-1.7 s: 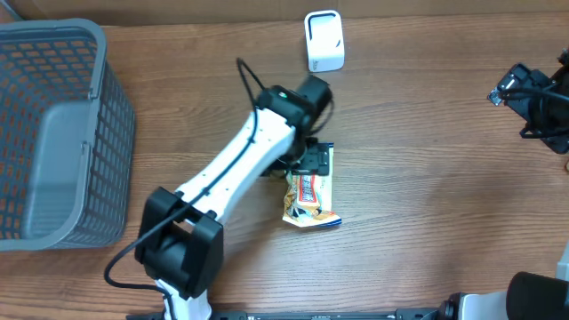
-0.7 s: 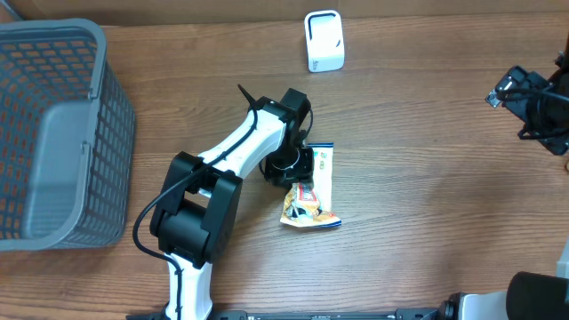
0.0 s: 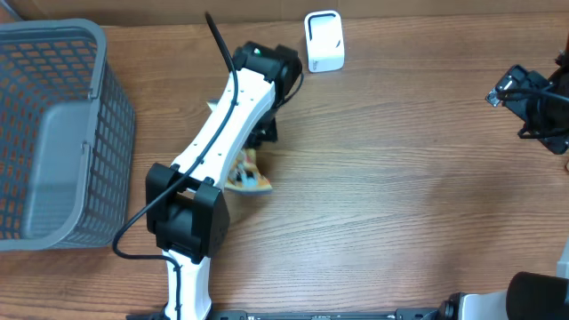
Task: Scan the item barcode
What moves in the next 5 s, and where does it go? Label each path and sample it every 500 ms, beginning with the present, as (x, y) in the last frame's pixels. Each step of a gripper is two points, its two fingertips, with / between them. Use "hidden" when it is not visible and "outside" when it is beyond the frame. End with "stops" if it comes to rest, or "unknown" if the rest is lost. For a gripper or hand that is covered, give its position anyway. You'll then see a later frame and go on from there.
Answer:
yellow and white snack bag: (238, 148) (240, 155) (242, 162) (244, 195) (244, 195) (244, 195) (244, 195) (244, 195) (244, 193) (253, 180) (271, 160)
robot's left gripper: (236, 147)/(236, 147) (207, 152)/(207, 152) (238, 164)/(238, 164) (264, 194)/(269, 196) (255, 160)/(294, 163) (204, 141)/(245, 129) (189, 145)/(228, 127) (182, 145)/(220, 124) (173, 146)/(210, 124) stops
robot's right gripper: (493, 99)/(537, 132) (491, 99)/(535, 132) (489, 98)/(532, 131) (489, 98)/(532, 131) (472, 92)/(510, 126) (356, 124)/(393, 140) (256, 208)/(294, 186) (227, 243)/(253, 205) (236, 245)/(253, 206) (255, 209)/(259, 202) (275, 177)/(275, 177)

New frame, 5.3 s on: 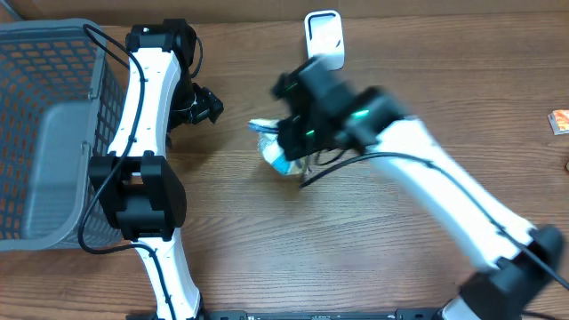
yellow and white snack bag: (281, 147) (299, 176) (342, 169) (362, 169) (367, 171) (371, 173) (377, 176) (379, 177) (377, 178) (377, 178) (389, 183)
robot's right gripper: (281, 144)/(281, 144) (305, 168)/(305, 168) (366, 157)/(366, 157) (408, 158)/(439, 171) (385, 146)/(399, 150) (373, 161)/(385, 164) (392, 160)/(405, 162) (354, 180)/(378, 180) (360, 171)/(388, 172) (379, 156)/(415, 161) (397, 187)/(411, 189)

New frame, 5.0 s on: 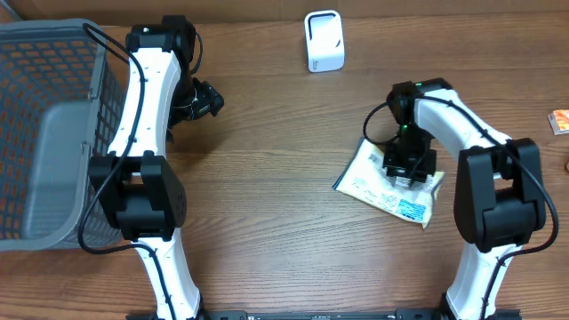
yellow and white snack bag: (389, 183) (395, 185) (395, 185) (384, 192) (371, 200) (354, 199) (343, 198) (343, 198) (345, 202) (395, 169) (415, 173)
robot's right gripper: (397, 187)/(411, 189) (393, 143)/(438, 150) (411, 148)/(449, 164) (392, 187)/(422, 203) (366, 187)/(398, 203) (377, 176)/(377, 176) (342, 155)/(375, 158) (331, 173)/(366, 170) (340, 183)/(341, 183) (403, 139)/(403, 139) (444, 149)/(444, 149)

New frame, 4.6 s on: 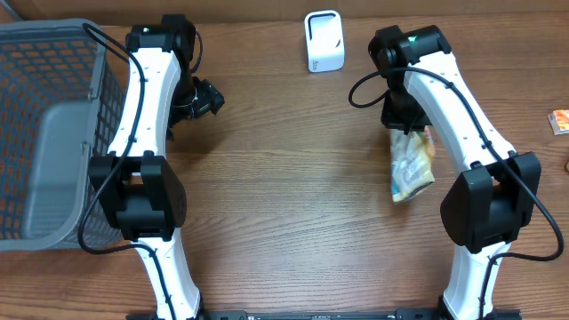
yellow and white snack bag: (412, 161) (416, 177) (407, 191) (374, 194) (364, 193) (366, 191) (375, 193) (371, 191) (335, 187) (300, 183) (279, 186)
robot's right gripper: (418, 131)/(418, 131) (449, 157)/(449, 157) (414, 164)/(416, 164) (368, 172)/(375, 173) (330, 191)/(365, 182) (332, 213)/(368, 192) (347, 207)/(375, 193) (357, 189)/(380, 183) (377, 180)/(378, 180) (291, 159)/(292, 159) (272, 190)/(278, 191)

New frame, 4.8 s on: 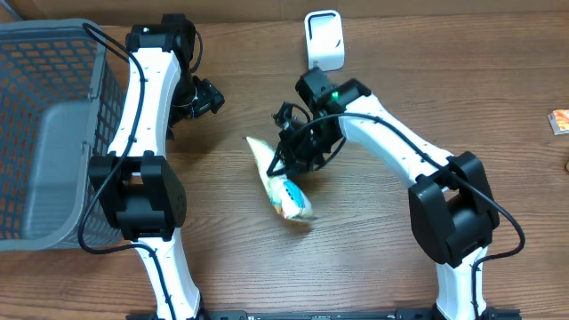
yellow and white snack bag: (281, 181) (278, 191) (274, 201) (271, 212) (295, 187) (323, 159) (351, 132) (356, 143) (361, 154) stops
robot's right gripper: (272, 176)/(272, 176) (292, 178)/(298, 181) (323, 190)/(349, 198) (285, 217)/(318, 219) (278, 229)/(297, 233) (298, 221)/(298, 221) (361, 146)/(361, 146) (404, 130)/(404, 130) (341, 160)/(353, 160) (349, 134)/(384, 137) (354, 159)/(369, 158)

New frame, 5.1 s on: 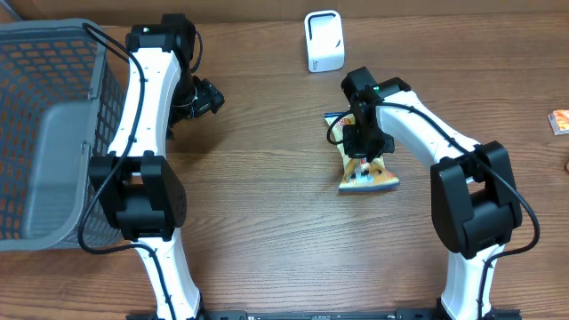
yellow and white snack bag: (361, 152) (346, 109) (330, 66) (320, 33) (345, 43) (464, 77) (560, 111) (559, 140) stops
robot's right gripper: (360, 156)/(364, 156) (357, 124)/(357, 124) (332, 27)/(332, 27) (327, 36)/(327, 36) (337, 44)/(337, 44) (404, 36)/(404, 36) outside outside outside (524, 108)/(564, 153) (472, 172)/(518, 205)

